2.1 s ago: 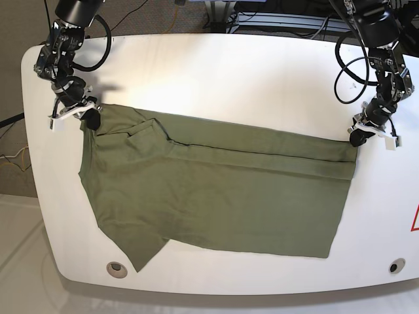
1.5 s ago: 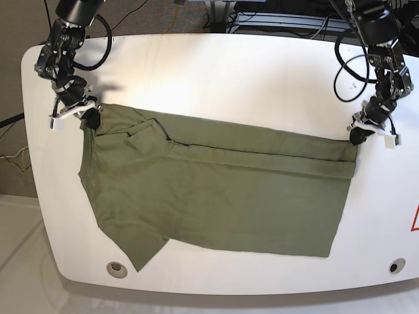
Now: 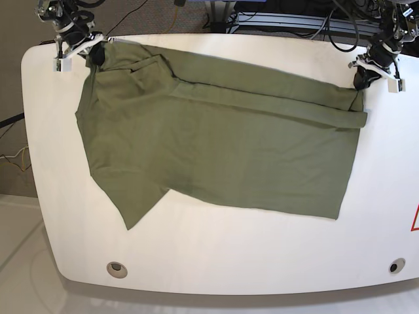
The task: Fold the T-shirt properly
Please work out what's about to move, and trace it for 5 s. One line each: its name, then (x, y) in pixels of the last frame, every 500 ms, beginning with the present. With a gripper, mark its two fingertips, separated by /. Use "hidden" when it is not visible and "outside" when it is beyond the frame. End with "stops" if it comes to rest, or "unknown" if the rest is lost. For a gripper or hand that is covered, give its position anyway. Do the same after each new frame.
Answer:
olive green T-shirt: (209, 133) (206, 125) (204, 120) stops
robot's left gripper: (361, 87)/(361, 87) (360, 73)/(360, 73) (367, 72)/(360, 73) (372, 75)/(361, 77) (390, 82)/(377, 85) (389, 81)/(375, 83) (390, 83)/(376, 85) (399, 115)/(385, 116) (406, 149)/(391, 150) (403, 150)/(388, 151) (378, 166)/(364, 168)
robot's right gripper: (101, 66)/(100, 65) (88, 64)/(87, 64) (84, 64)/(83, 64) (90, 64)/(82, 62) (75, 71)/(62, 67) (74, 85)/(60, 81) (96, 83)/(76, 82) (72, 145)/(52, 144) (87, 183)/(67, 183) (95, 148)/(75, 147) (101, 198)/(83, 195)

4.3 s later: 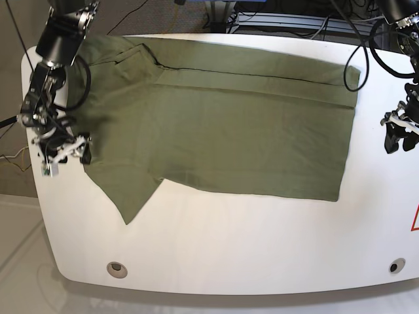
robot's left gripper: (406, 151)/(392, 153) (385, 160)/(371, 161) (376, 178)/(362, 180) (375, 181)/(361, 183) (370, 179)/(356, 180) (371, 178)/(357, 180) (371, 174)/(357, 176) (370, 172)/(356, 175) (365, 170)/(351, 173) (358, 173)/(344, 176) (358, 172)/(344, 175)
robot's right gripper: (88, 165)/(69, 163) (103, 179)/(84, 178) (107, 190)/(89, 188) (102, 186)/(83, 183) (107, 184)/(88, 181) (111, 182)/(93, 179) (115, 183)/(97, 180) (118, 184)/(100, 181) stops

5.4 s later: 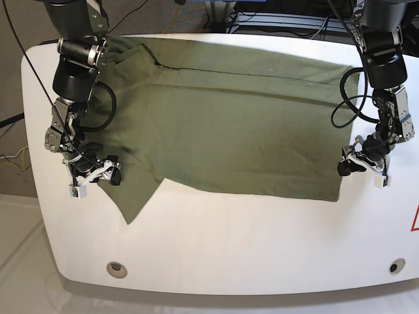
robot's left gripper: (357, 171)/(343, 174) (354, 172)/(340, 175) (353, 172)/(339, 175) (349, 173)/(336, 176) (347, 173)/(335, 176) (345, 176)/(333, 178) (345, 175)/(334, 178) (340, 174)/(337, 175) (339, 175)/(338, 175) (346, 177)/(336, 179) (340, 173)/(340, 173)
robot's right gripper: (118, 184)/(100, 181) (118, 183)/(100, 181) (118, 183)/(100, 180) (115, 181)/(103, 179) (112, 179)/(108, 179) (112, 179)/(109, 179) (111, 179)/(110, 178) (111, 179)/(111, 178) (112, 179)/(111, 178) (112, 178)/(112, 178) (108, 175)/(108, 175)

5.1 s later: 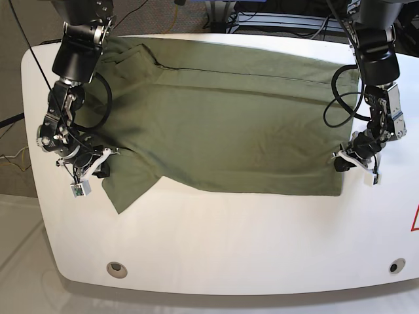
olive green T-shirt: (206, 118) (207, 117) (209, 114) (210, 107) (211, 101) (211, 96) (211, 95) (211, 92) stops
robot's left gripper: (340, 171)/(340, 171) (341, 168)/(341, 168) (347, 166)/(347, 166) (343, 159)/(343, 159) (346, 152)/(345, 152) (358, 147)/(357, 146) (358, 148)/(357, 148) (358, 136)/(358, 135) (361, 125)/(358, 124) (360, 125)/(359, 125) (367, 127)/(353, 124)
robot's right gripper: (107, 176)/(106, 176) (109, 172)/(108, 172) (113, 168)/(113, 168) (111, 148)/(110, 149) (98, 137)/(97, 137) (97, 134)/(96, 134) (98, 133)/(97, 134) (100, 118)/(99, 118) (99, 111)/(98, 112) (97, 111)/(97, 111) (107, 103)/(88, 110)

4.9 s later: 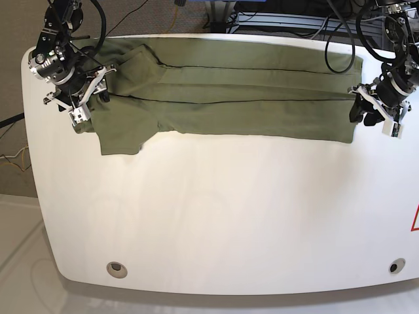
robot's left gripper: (365, 126)/(354, 123) (371, 133)/(353, 129) stops
robot's right gripper: (106, 103)/(88, 110) (110, 107)/(91, 114) (119, 128)/(99, 134) (122, 142)/(104, 144) (116, 141)/(99, 142) (119, 153)/(103, 152) (119, 153)/(104, 152) (119, 151)/(115, 151) (116, 154)/(115, 155) (125, 135)/(124, 135) (130, 117)/(130, 117)

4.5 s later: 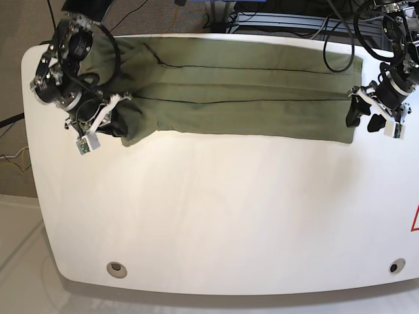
robot's left gripper: (369, 132)/(351, 128) (370, 134)/(352, 130) (369, 134)/(351, 130) (371, 136)/(352, 132) (370, 138)/(352, 135) (365, 135)/(347, 131) (368, 130)/(355, 127) (359, 116)/(355, 115) (367, 116)/(354, 114) (371, 100)/(349, 98) (364, 101)/(346, 100)
robot's right gripper: (125, 135)/(124, 135) (130, 117)/(130, 117) (130, 104)/(123, 107) (146, 98)/(129, 108) (134, 108)/(115, 116) (140, 113)/(122, 119) (136, 120)/(131, 121) (127, 113)/(127, 113) (131, 110)/(131, 110) stops

